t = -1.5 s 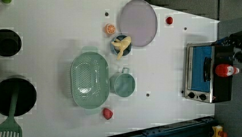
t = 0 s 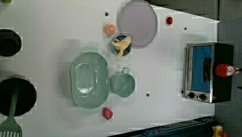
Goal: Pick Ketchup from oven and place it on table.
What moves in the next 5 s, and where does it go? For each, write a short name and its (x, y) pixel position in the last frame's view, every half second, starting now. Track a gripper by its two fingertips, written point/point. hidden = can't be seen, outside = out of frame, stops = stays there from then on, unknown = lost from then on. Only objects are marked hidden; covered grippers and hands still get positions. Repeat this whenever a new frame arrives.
red ketchup bottle: (226, 70) (226, 70) (226, 71) (226, 72) (225, 72) hidden hidden hidden (184, 63) (164, 73) (160, 72)
black robot gripper: (237, 70)/(240, 88) outside outside (228, 66)/(228, 79) (228, 66)/(228, 79) outside outside outside (182, 56)/(191, 67) (161, 66)/(169, 76) (157, 63)/(166, 75)

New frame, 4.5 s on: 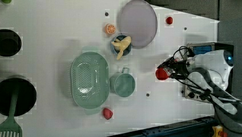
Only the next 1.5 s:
red ketchup bottle: (164, 73) (160, 72) stops
black robot gripper: (161, 67)/(169, 76) (157, 64)/(166, 75) (190, 50)/(198, 65) (229, 35)/(234, 54)

